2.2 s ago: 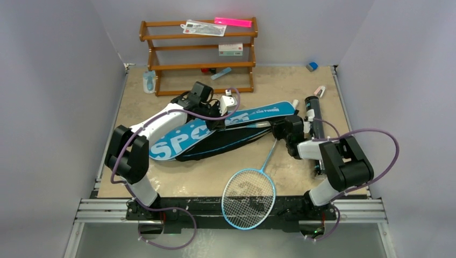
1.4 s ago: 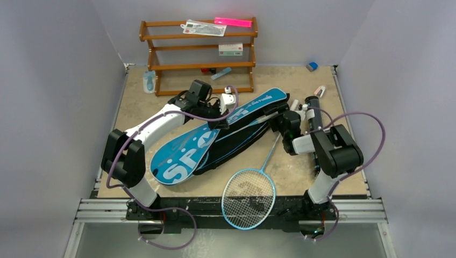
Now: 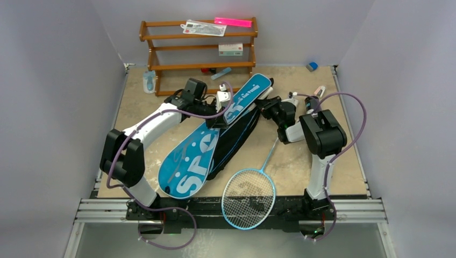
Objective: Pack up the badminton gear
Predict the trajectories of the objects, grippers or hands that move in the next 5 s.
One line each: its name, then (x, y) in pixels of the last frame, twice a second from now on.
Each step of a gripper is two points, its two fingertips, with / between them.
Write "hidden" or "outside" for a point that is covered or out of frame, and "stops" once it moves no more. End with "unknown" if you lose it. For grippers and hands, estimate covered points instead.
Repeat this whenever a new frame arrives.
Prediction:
robot's left gripper: (229, 126)/(229, 127) (229, 131)/(229, 131) (229, 110)/(236, 124) (230, 101)/(242, 115) (224, 110)/(236, 124) (227, 119)/(228, 120) (226, 115)/(226, 116) (232, 116)/(232, 117) (239, 120)/(239, 121) (228, 107)/(229, 108) (228, 107)/(228, 108)
robot's right gripper: (254, 101)/(255, 102) (249, 99)/(250, 101) (247, 100)/(248, 102) (247, 100)/(248, 102) (247, 100)/(248, 102) (246, 100)/(247, 102) (246, 100)/(247, 102) (246, 99)/(247, 101) (245, 99)/(246, 101) (240, 99)/(248, 110) (248, 103)/(257, 114)

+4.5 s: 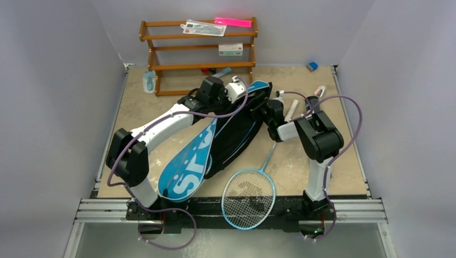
blue and black racket bag: (216, 143) (211, 138) (211, 138) (211, 138) (211, 138) (211, 138) (210, 138) (209, 138) (210, 138) (210, 137) (211, 133)
light blue racket with white grip: (262, 169) (262, 169) (262, 169) (262, 169) (262, 167) (262, 156) (262, 134) (253, 126) (243, 129) (238, 130) (237, 130)
robot's right gripper: (240, 99)/(248, 110) (248, 103)/(257, 114) (267, 141)/(277, 148) (269, 152)/(278, 157) (265, 145)/(267, 147) (270, 136)/(270, 136) (276, 115)/(276, 115) (273, 116)/(273, 116) (254, 120)/(254, 120) (256, 122)/(256, 122) (249, 122)/(249, 122)

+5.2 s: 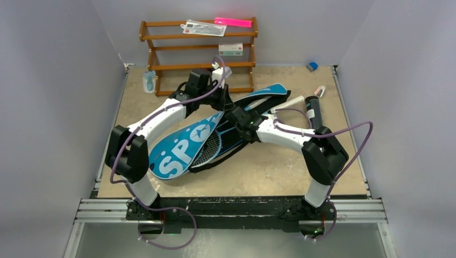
light blue racket with white grip: (231, 131) (222, 130) (218, 130) (218, 133) stops
robot's right gripper: (243, 123)/(243, 123) (230, 122)/(230, 122) (223, 118)/(223, 118) (217, 122)/(222, 124) (221, 117)/(235, 125) (239, 112)/(252, 121) (259, 117)/(266, 121) (260, 124)/(266, 128) (261, 123)/(268, 126) (259, 116)/(264, 118) (256, 114)/(256, 114)

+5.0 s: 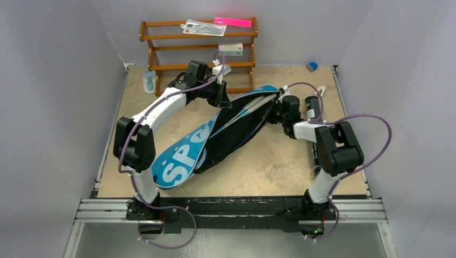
robot's left gripper: (231, 106)/(232, 106) (226, 102)/(227, 103) (226, 101)/(226, 102) (225, 101)/(226, 101) (225, 101)/(226, 101) (226, 101)/(226, 101) (232, 109)/(233, 110) (238, 125)/(246, 134) (230, 132)/(239, 141) (231, 135)/(238, 142) (235, 137)/(235, 138)
robot's right gripper: (257, 113)/(257, 113) (261, 122)/(261, 122) (256, 143)/(256, 143) (270, 128)/(280, 134) (256, 118)/(267, 123) (250, 127)/(256, 130) (260, 129)/(263, 130) (263, 129)/(267, 130) (269, 128)/(273, 129) stops

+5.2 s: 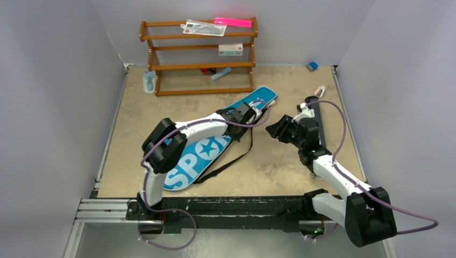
blue and black racket bag: (209, 142) (209, 142) (209, 142) (209, 142) (209, 141) (209, 141) (211, 141) (220, 136) (237, 120) stops
light blue racket with white grip: (214, 142) (214, 142) (214, 142) (214, 142) (214, 142) (214, 141) (215, 141) (224, 137) hidden hidden hidden
robot's left gripper: (235, 136)/(236, 136) (236, 133)/(236, 134) (236, 135)/(237, 136) (230, 136)/(237, 142) (233, 136)/(233, 137) (233, 135)/(234, 136) (232, 133)/(236, 136) (221, 127)/(232, 135) (204, 137)/(216, 151) (198, 143)/(209, 160) (202, 151)/(205, 156)
robot's right gripper: (267, 128)/(273, 130) (249, 126)/(259, 137) (245, 124)/(251, 135) (244, 124)/(249, 135) (243, 121)/(247, 131) (238, 120)/(243, 130) (239, 126)/(239, 126) (253, 120)/(254, 120) (269, 95)/(269, 95) stops

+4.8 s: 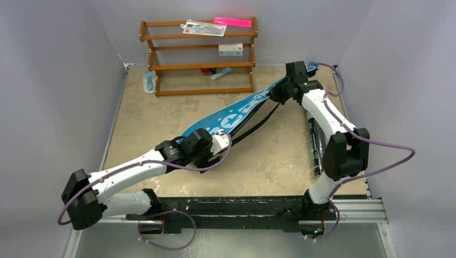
blue and black racket bag: (237, 118) (238, 117) (241, 122) (242, 121) (243, 121) (244, 121) (244, 121) (245, 121) (244, 121) (239, 123) (227, 125)
robot's left gripper: (200, 146)/(209, 163) (203, 148)/(204, 149) (207, 142)/(208, 143) (210, 138)/(211, 139) (215, 135)/(216, 136) (216, 136)/(216, 136) (216, 137)/(217, 138) (218, 138)/(219, 139) (217, 136)/(218, 136) (208, 133)/(209, 134) (193, 129)/(194, 130)
robot's right gripper: (268, 95)/(268, 96) (267, 89)/(270, 93) (262, 77)/(273, 83) (234, 139)/(237, 135) (230, 144)/(233, 142) (227, 132)/(230, 131) (224, 129)/(227, 129) (225, 128)/(225, 128) (234, 123)/(234, 123) (252, 112)/(252, 112) (270, 108)/(270, 108)

